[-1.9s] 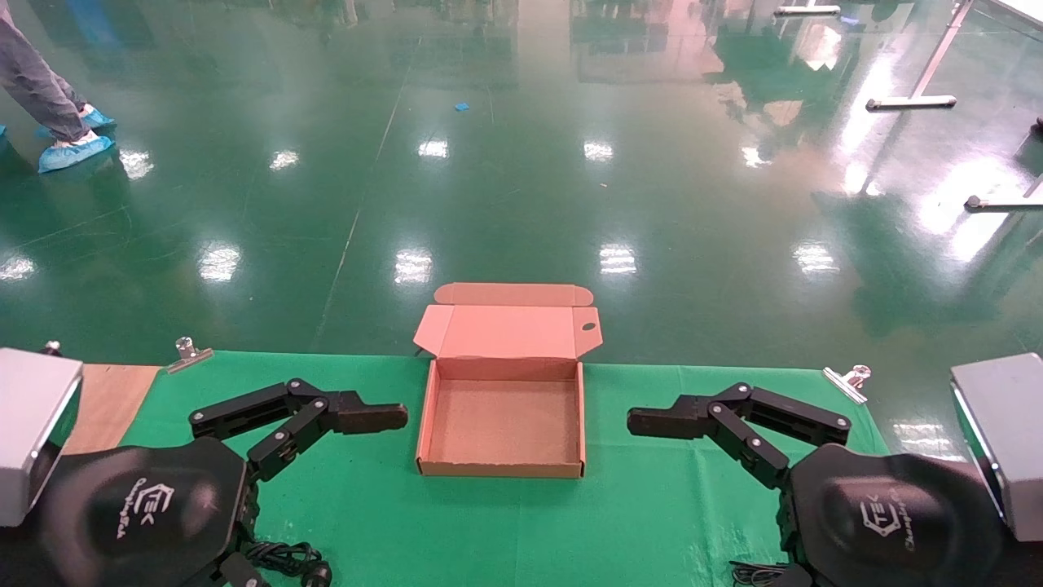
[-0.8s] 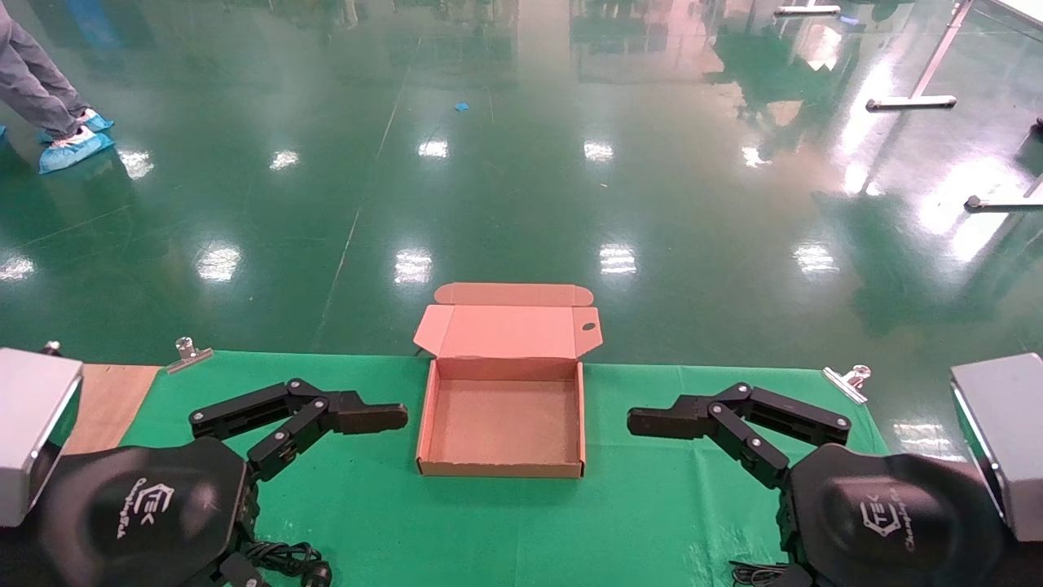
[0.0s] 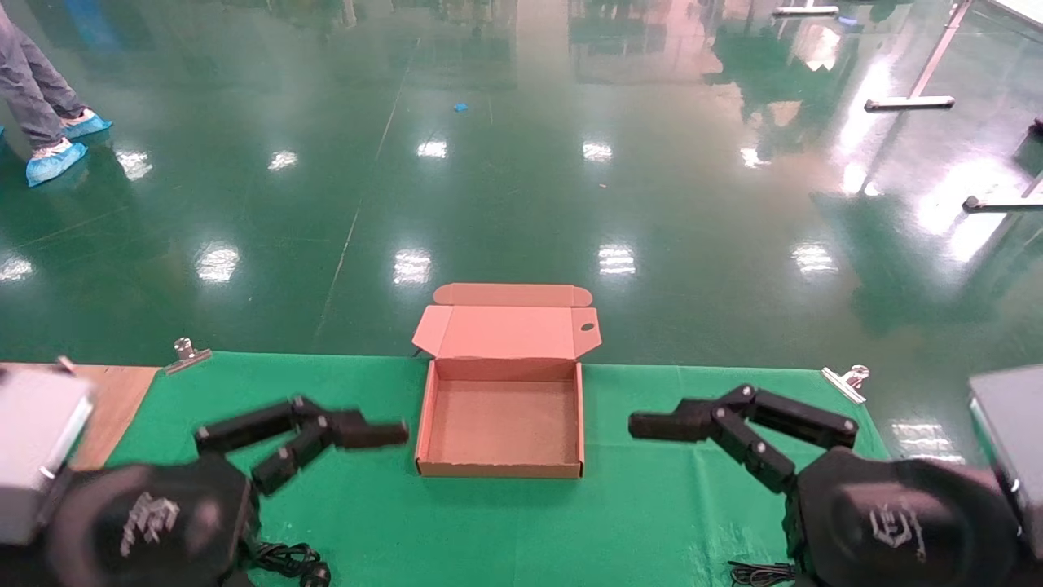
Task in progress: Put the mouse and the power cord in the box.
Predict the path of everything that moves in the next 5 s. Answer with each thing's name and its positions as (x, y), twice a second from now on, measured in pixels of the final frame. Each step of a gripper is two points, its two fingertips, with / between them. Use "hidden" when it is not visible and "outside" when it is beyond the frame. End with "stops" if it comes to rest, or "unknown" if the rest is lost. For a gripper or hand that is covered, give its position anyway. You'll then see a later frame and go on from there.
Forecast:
black bundled power cord: (264, 561) (264, 561) (264, 561) (264, 561) (264, 561) (264, 561) (264, 561) (265, 556) (267, 569) (288, 535) (363, 406)
black wired mouse: (864, 584) (864, 584) (864, 584) (864, 584) (864, 584) (864, 584) (864, 584) (864, 584) (862, 580) (821, 535) (634, 391)
robot's left gripper: outside/(394, 465) outside/(388, 537) outside/(336, 558) outside/(295, 530) (255, 578)/(273, 511) (248, 566)/(263, 501) (245, 570)/(259, 513) (248, 569)/(256, 536) (256, 578)/(260, 564) (287, 533)/(292, 520) (358, 410)/(362, 397)
robot's right gripper: outside/(639, 492) outside/(685, 560) outside/(760, 561) outside/(775, 535) outside/(769, 537) outside/(772, 541) outside/(768, 550) outside/(770, 561) (783, 572)/(779, 562) (751, 492)/(749, 487) (659, 363)/(658, 358)

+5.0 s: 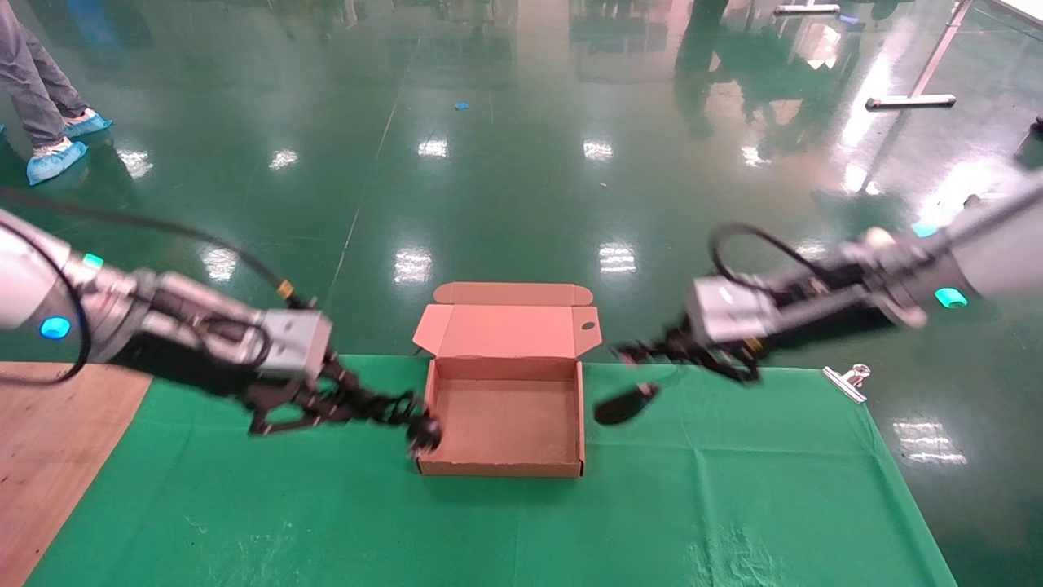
black bundled power cord: (363, 406) (438, 279) (477, 306) (517, 333) (507, 391) (505, 413) stops
black wired mouse: (634, 391) (585, 293) (587, 333) (590, 373) (606, 386) (623, 396) (640, 404) (608, 400) (560, 380) (499, 400) (460, 419)
robot's left gripper: (358, 410)/(362, 397) (418, 300)/(421, 287) (452, 304)/(454, 293) (499, 343)/(501, 333) (500, 401)/(501, 391) (502, 410)/(503, 400) (503, 414)/(505, 402) (501, 422)/(504, 395) (453, 416)/(450, 364) (361, 423)/(351, 361) (319, 447)/(307, 386)
robot's right gripper: (659, 363)/(658, 358) (578, 262)/(577, 257) (569, 271)/(568, 266) (596, 321)/(595, 316) (618, 342)/(617, 338) (624, 355)/(623, 350) (623, 361)/(622, 356) (600, 355)/(599, 350) (540, 340)/(539, 336) (474, 345)/(474, 341) (464, 385)/(464, 381)

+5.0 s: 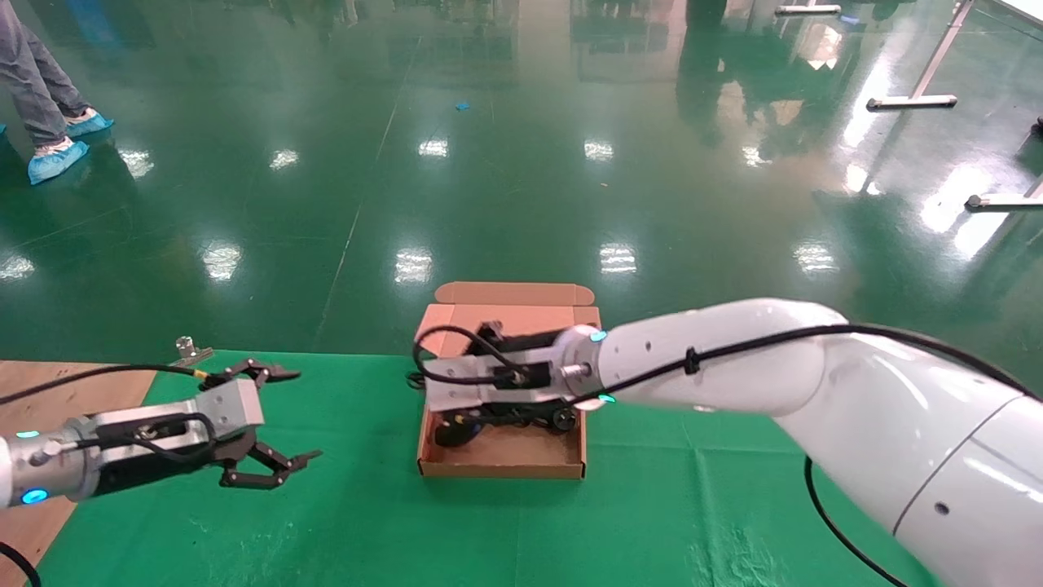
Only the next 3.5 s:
black wired mouse: (460, 419) (484, 439) (494, 444) stops
robot's left gripper: (319, 447)/(307, 386) (327, 458)/(316, 397) (327, 458)/(316, 397) (341, 453)/(327, 391) (381, 436)/(361, 370) (403, 431)/(380, 355) (404, 471)/(389, 370) (387, 581)/(390, 433)
robot's right gripper: (464, 385)/(464, 381) (503, 407)/(502, 403) (504, 412)/(503, 402) (502, 441)/(499, 410) (487, 495)/(498, 434) (496, 510)/(518, 431) (552, 532)/(571, 429) outside/(640, 463)

